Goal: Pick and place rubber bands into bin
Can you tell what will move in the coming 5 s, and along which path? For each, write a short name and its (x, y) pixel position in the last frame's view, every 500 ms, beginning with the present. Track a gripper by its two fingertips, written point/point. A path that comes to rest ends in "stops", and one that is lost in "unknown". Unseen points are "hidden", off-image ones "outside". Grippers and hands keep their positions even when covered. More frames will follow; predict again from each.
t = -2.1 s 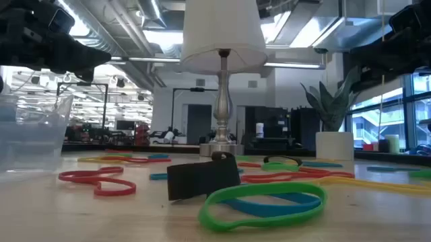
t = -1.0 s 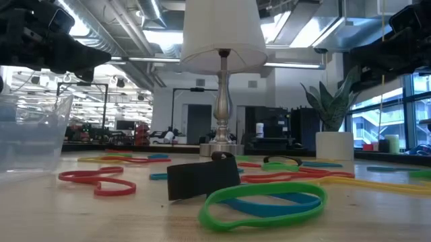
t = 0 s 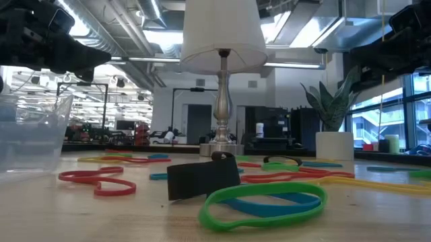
small black band: (223, 157) (223, 157) (223, 157) (223, 157) (223, 157) (223, 157) (223, 157) (223, 157) (222, 159) (208, 132) (194, 106)
robot's left gripper: (109, 58)/(109, 58) (109, 58)/(109, 58) (109, 58)/(109, 58) (110, 58)/(109, 58) (117, 61)/(117, 61) (127, 85)/(127, 85) (165, 90)/(165, 90) (214, 118)/(214, 118) (225, 156)/(230, 162) (216, 161)/(216, 161) (207, 117)/(207, 117)

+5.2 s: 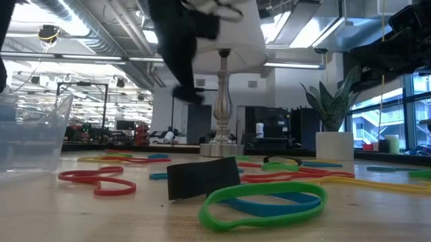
robot's left gripper: (190, 89)/(190, 89) (120, 38)/(120, 37) (22, 21)/(22, 21) outside outside outside (50, 37)/(49, 37) (102, 82)/(102, 82) (107, 100)/(107, 100) (114, 89)/(114, 89) (114, 84)/(114, 84)
robot's right gripper: (351, 52)/(350, 53) (351, 52)/(350, 53) (351, 52)/(350, 53) (351, 52)/(350, 53) (351, 52)/(350, 53) (351, 52)/(350, 53) (351, 52)/(350, 53) (336, 67)/(336, 67) (323, 97)/(323, 97) (394, 148)/(393, 146) (413, 179)/(410, 174)

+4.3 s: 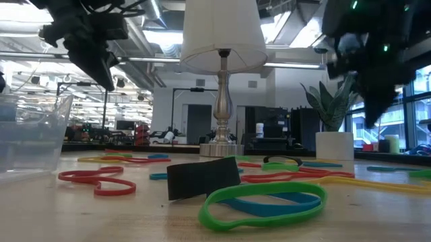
blue rubber band: (392, 169) (389, 168) (385, 166) hidden hidden hidden hidden (11, 169) stops
clear plastic bin: (32, 136) (32, 136) (32, 136) (32, 136) (32, 136) (32, 136) (32, 136) (42, 140) stops
robot's left gripper: (112, 89)/(112, 89) (112, 87)/(112, 87) (109, 82)/(109, 82) (91, 103)/(90, 103) (96, 106)/(96, 106) (98, 105)/(98, 105) stops
robot's right gripper: (373, 133)/(373, 132) (406, 171)/(403, 166) (409, 175)/(408, 174) (342, 114)/(341, 114) (202, 32)/(202, 32) outside outside outside/(13, 51) (65, 30)/(66, 31) (141, 47)/(141, 48) (266, 92)/(266, 92)

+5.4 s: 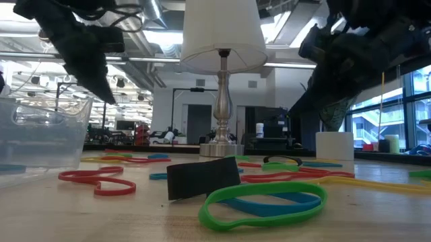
red rubber band: (118, 151) (118, 151) (118, 151) (118, 151) (118, 151) (118, 151) (117, 151) (116, 151) (116, 151) (116, 148) (116, 141)
robot's left gripper: (115, 105)/(115, 104) (128, 113)/(136, 112) (115, 133)/(123, 133) (108, 145)/(114, 145) (108, 150)/(113, 151) (108, 153)/(108, 153) (110, 141)/(110, 141) (106, 151)/(109, 152) (106, 151)/(112, 153) (102, 155)/(102, 155) (118, 127)/(118, 127)

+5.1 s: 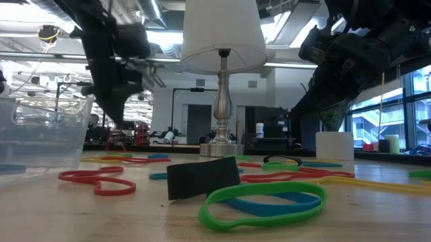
red rubber band: (116, 140) (135, 90) (133, 55) hidden (22, 91) (21, 130) (21, 168) (21, 171) stops
robot's left gripper: (120, 123)/(120, 123) (135, 83)/(135, 83) (145, 13)/(145, 13) outside outside outside outside outside (74, 47)/(64, 47) (127, 72)/(127, 72) (138, 93)/(138, 93)
robot's right gripper: (289, 118)/(289, 118) (289, 118)/(289, 118) (288, 117)/(288, 118) (288, 117)/(288, 117) (288, 117)/(288, 117) (288, 117)/(288, 117) (288, 117)/(288, 117) (288, 117)/(288, 117) (288, 117)/(287, 117) (278, 112)/(278, 112) (269, 115)/(269, 115)

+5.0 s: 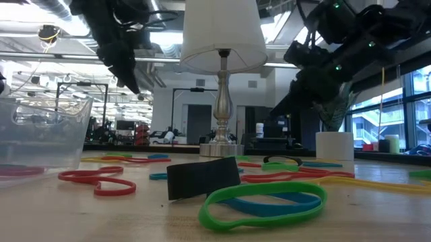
green rubber band: (421, 174) (421, 174) (421, 174) (421, 174) (421, 174) (422, 174) (424, 174) (328, 91) (219, 52) (164, 47) (131, 32)
robot's left gripper: (137, 92)/(137, 92) (136, 76)/(136, 76) (134, 69)/(134, 69) (131, 73)/(131, 73) (123, 77)/(123, 77) (123, 77)/(123, 77) (124, 72)/(124, 72) stops
robot's right gripper: (269, 114)/(269, 114) (282, 57)/(283, 57) (314, 92)/(314, 93) (325, 119)/(325, 119) (385, 132)/(387, 132) (417, 147)/outside (424, 193)/outside (317, 90)/(317, 90) (195, 46)/(195, 46) (170, 54)/(170, 54) (90, 16)/(90, 16)

